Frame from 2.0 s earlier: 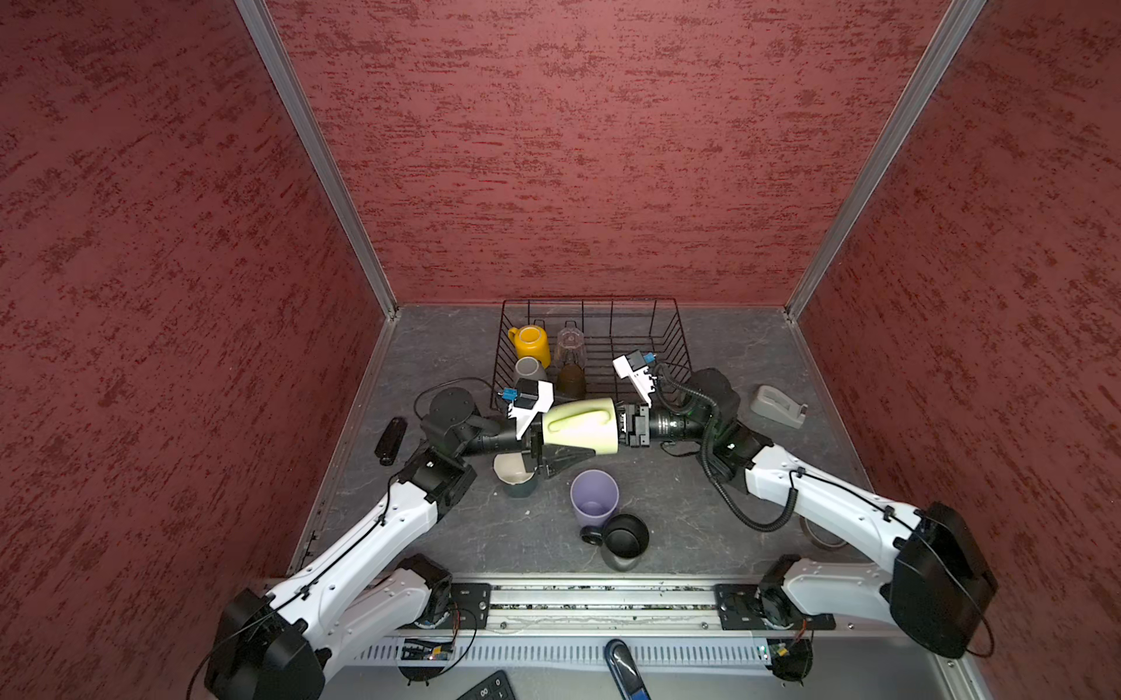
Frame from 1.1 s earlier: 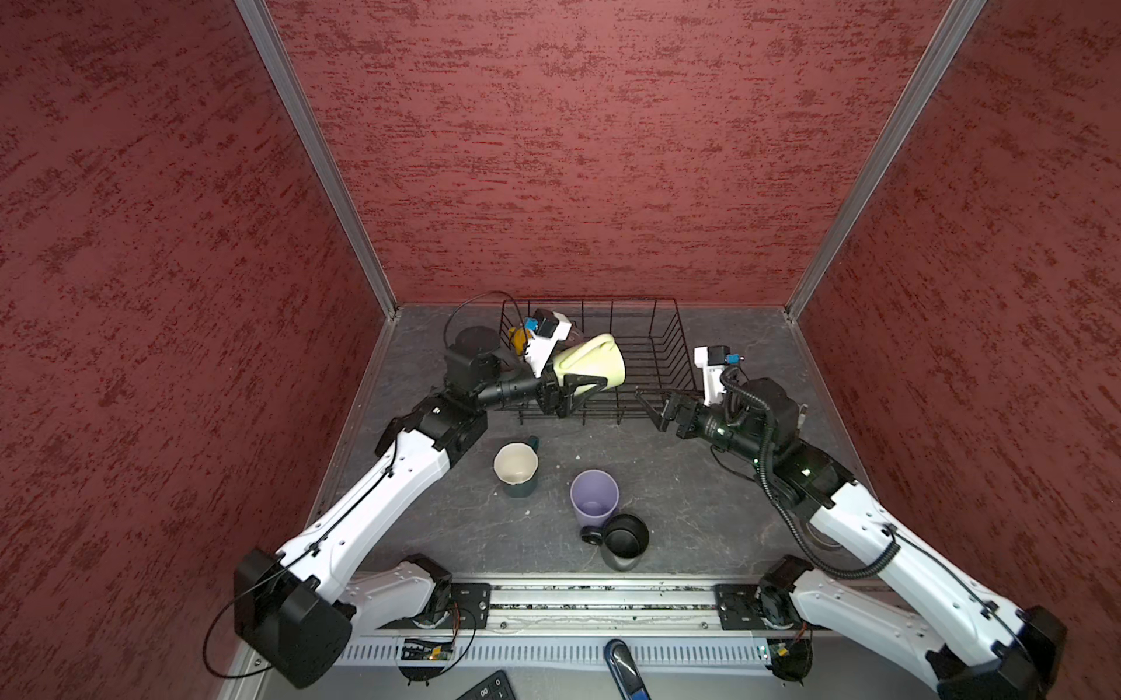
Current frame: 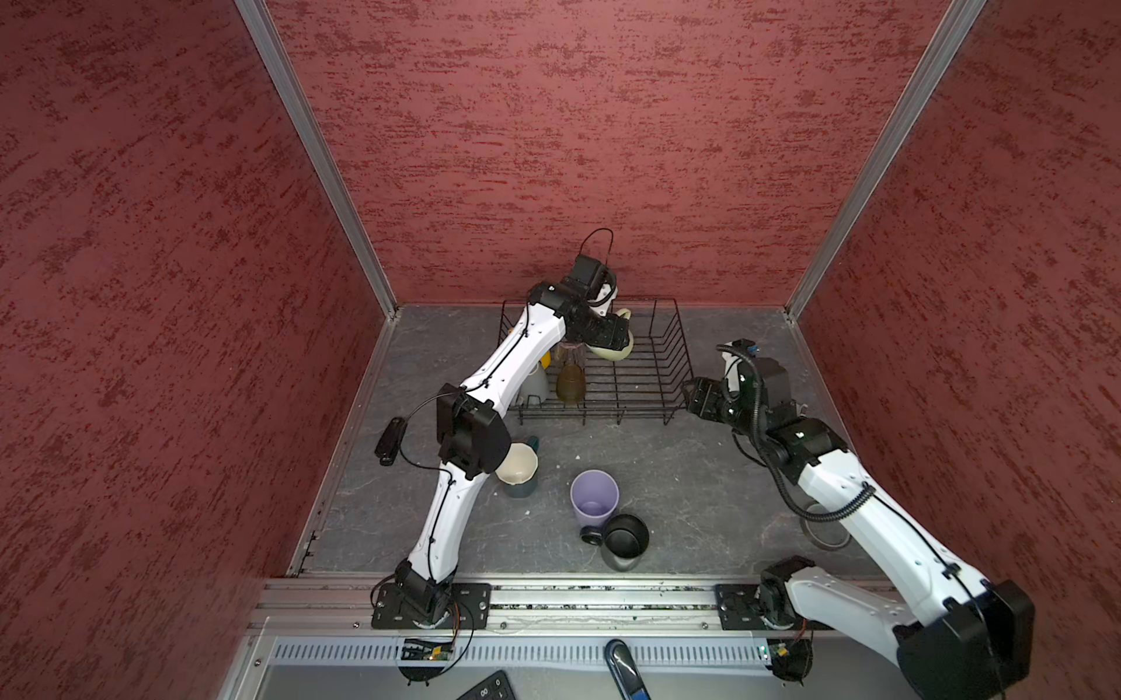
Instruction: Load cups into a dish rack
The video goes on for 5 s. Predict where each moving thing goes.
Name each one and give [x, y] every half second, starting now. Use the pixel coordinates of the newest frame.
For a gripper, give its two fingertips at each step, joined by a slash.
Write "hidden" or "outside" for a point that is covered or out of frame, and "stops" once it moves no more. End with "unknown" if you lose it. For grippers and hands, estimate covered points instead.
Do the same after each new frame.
pale green mug: [609, 338] [606, 343] [604, 346] [604, 346] [604, 343] [611, 345] [608, 354] stops
robot's left gripper: [594, 336]/[626, 342] [589, 342]/[622, 348] [588, 345]/[620, 351] [588, 344]/[620, 349] [586, 341]/[619, 349] [594, 340]/[627, 349] [593, 349]/[625, 359] [591, 352]/[622, 363] [591, 358]/[621, 369] stops
robot's right gripper: [682, 386]/[711, 392] [687, 384]/[704, 389] [687, 385]/[694, 387] [688, 390]/[690, 391] [687, 402]/[689, 403] [677, 412]/[684, 413] [671, 408]/[696, 414] stops

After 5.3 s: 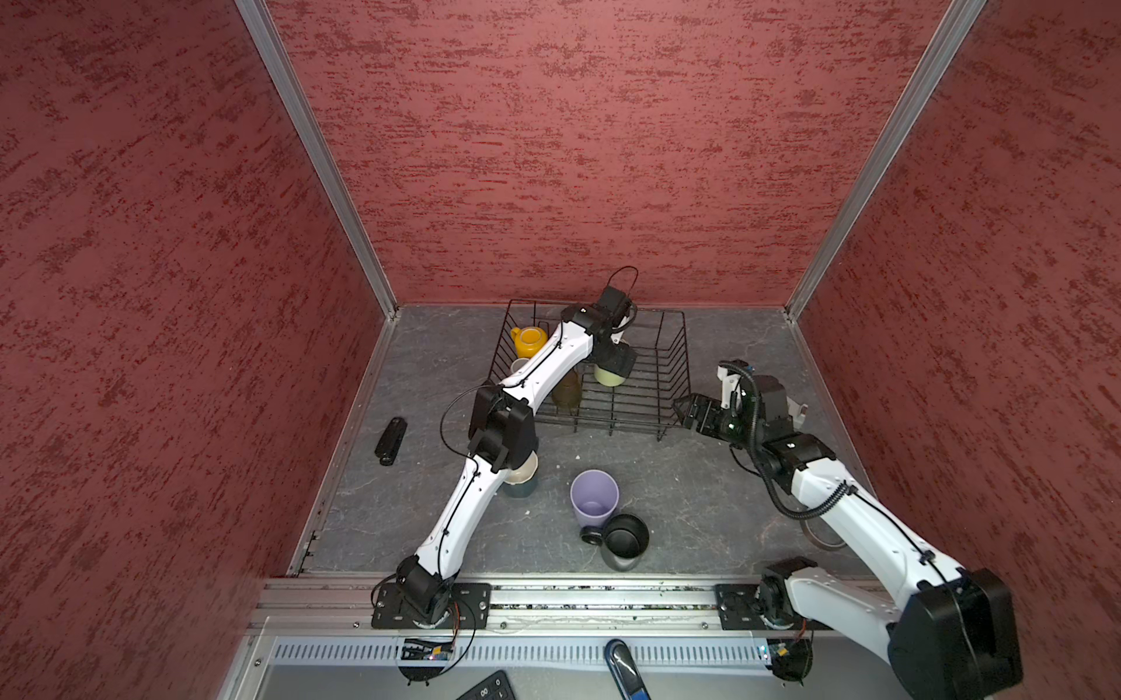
black mug: [622, 541] [622, 541] [622, 541] [622, 541] [622, 541] [622, 541] [625, 534] [628, 528] [643, 516] [648, 489] [634, 442]
lilac plastic cup: [594, 497] [594, 497] [594, 497] [594, 497] [594, 497] [594, 497] [599, 483] [605, 470] [611, 464] stops
robot's left gripper: [594, 356]/[628, 370] [589, 340]/[627, 353] [553, 296]/[600, 306] [448, 325]/[495, 323] [444, 343]/[489, 341] [441, 341]/[485, 339] [439, 341]/[484, 339] [437, 341]/[481, 337] [437, 342]/[481, 338] [456, 339]/[495, 341] [551, 381]/[576, 419]
robot's right gripper: [672, 403]/[703, 413] [675, 400]/[707, 408] [670, 402]/[699, 403] [659, 488]/[682, 483] [643, 529]/[665, 524] [634, 532]/[651, 529] [634, 534]/[644, 532] [647, 529]/[651, 528] [663, 525]/[667, 524] [678, 476]/[682, 475] [665, 405]/[667, 405]

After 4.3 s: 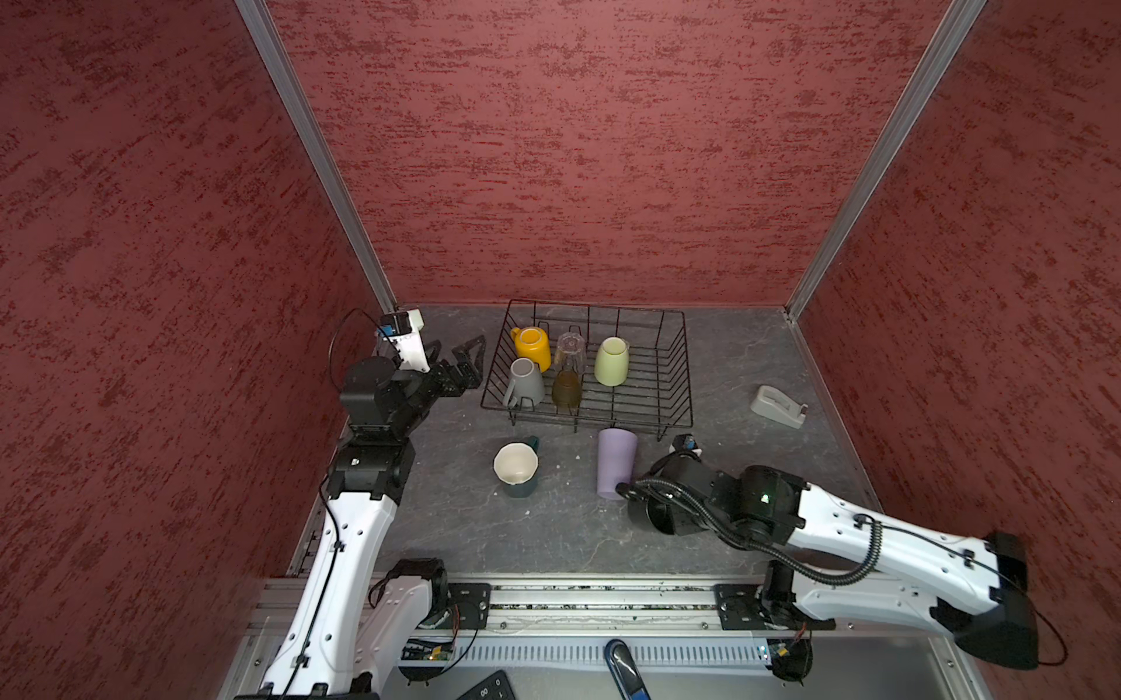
black mug: [653, 508] [639, 461] [626, 414] [617, 400] [613, 407] [609, 413] [604, 414] [603, 413] [603, 413] [610, 398] [621, 367]
robot's left gripper: [441, 342]/[483, 339] [507, 357]/[539, 378] [571, 384]/[590, 432] [582, 381]/[597, 433] [593, 383]/[602, 438] [604, 389]/[608, 444] [609, 394]/[611, 444] [610, 393]/[611, 442] [612, 395]/[613, 442] [612, 389]/[616, 433] [614, 357]/[632, 384]
robot's right gripper: [676, 506]/[680, 505] [672, 426]/[675, 426] [646, 390]/[648, 390] [633, 408]/[634, 408] [628, 409]/[629, 409] [615, 411]/[615, 411] [608, 412]/[608, 412] [606, 412]/[606, 411] [606, 407]/[607, 406] [620, 393]/[628, 392] [656, 380]/[683, 384]

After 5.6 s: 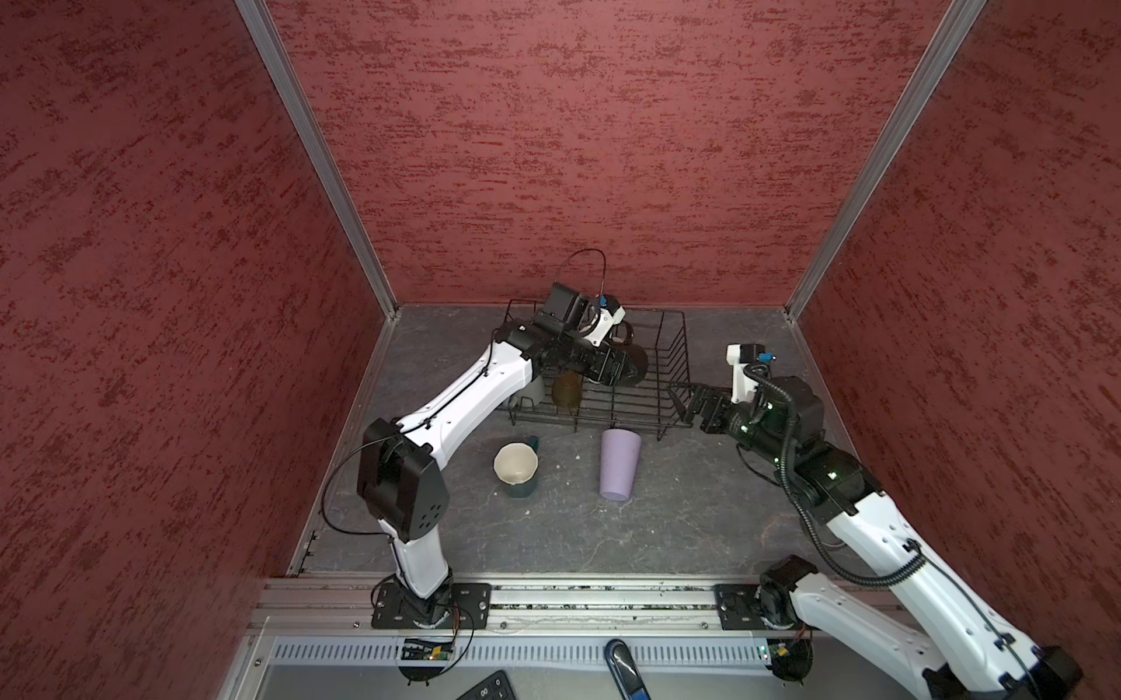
black mug: [622, 364] [619, 379] [617, 383] [617, 385] [611, 390] [606, 394] stops
robot's left gripper: [606, 360]/[635, 373] [600, 377]/[631, 392] [599, 377]/[628, 396] [605, 375]/[629, 399] [600, 385]/[622, 409] [592, 386]/[614, 411] [591, 386]/[613, 411] [591, 386]/[613, 411] [591, 382]/[615, 410] [591, 374]/[619, 403] [587, 350]/[620, 379]

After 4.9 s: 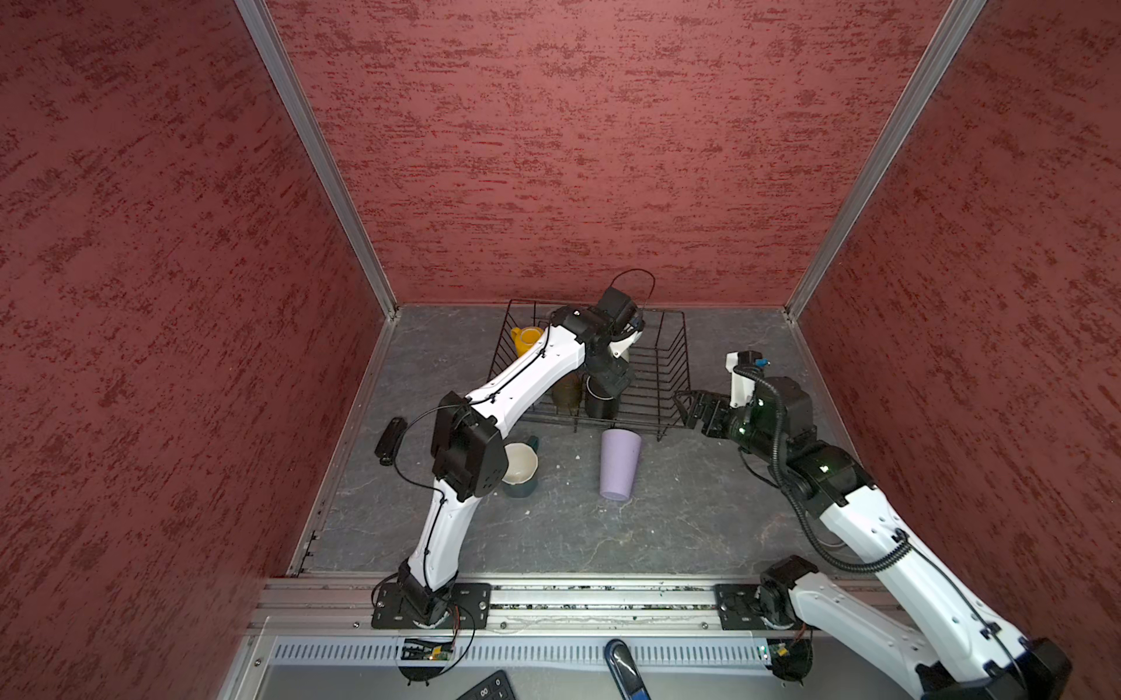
lilac plastic cup: [618, 464] [618, 464] [618, 464] [622, 466] [622, 466] [622, 466] [625, 469] [624, 481] [620, 465] [626, 432] [639, 400]
robot's left gripper: [590, 357]/[621, 386] [553, 316]/[597, 341] [464, 328]/[512, 331] [448, 337]/[496, 335] [440, 336]/[487, 333] [440, 340]/[487, 337] [442, 343]/[489, 343] [440, 337]/[487, 339] [444, 335]/[490, 339] [537, 372]/[576, 407] [595, 396]/[626, 443]
robot's right gripper: [675, 394]/[710, 400] [668, 413]/[703, 417] [621, 466]/[663, 464] [608, 468]/[650, 468] [602, 463]/[640, 462] [605, 462]/[638, 461] [608, 466]/[640, 464] [609, 476]/[642, 471] [602, 469]/[633, 464] [626, 397]/[652, 405] [635, 379]/[656, 390]

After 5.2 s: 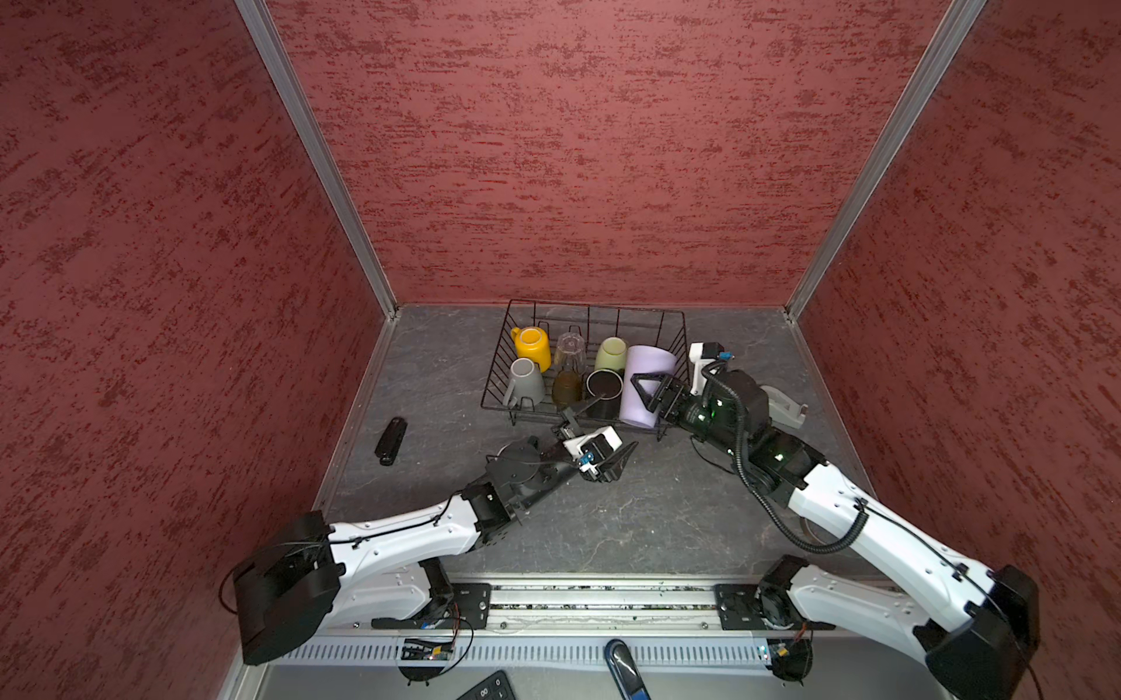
lilac plastic cup: [645, 387] [648, 389] [650, 386] [652, 385] [650, 383] [648, 380] [647, 380] [645, 378] [640, 371] [629, 359] [622, 352]
robot's left gripper: [605, 396]/[636, 442] [619, 387]/[653, 428] [622, 386]/[659, 425] [625, 387]/[658, 423] [624, 387]/[655, 418] [622, 381]/[654, 411] [624, 380]/[652, 407] [623, 379]/[651, 405] [619, 374]/[644, 401] [603, 361]/[631, 385] [594, 343]/[623, 367]
robot's right gripper: [635, 377]/[655, 389] [636, 380]/[654, 394] [640, 377]/[656, 392] [642, 374]/[656, 390] [641, 375]/[654, 391] [640, 372]/[652, 388] [639, 373]/[650, 390] [639, 373]/[650, 389] [639, 372]/[648, 387] [637, 371]/[649, 389] [666, 369]/[682, 389]

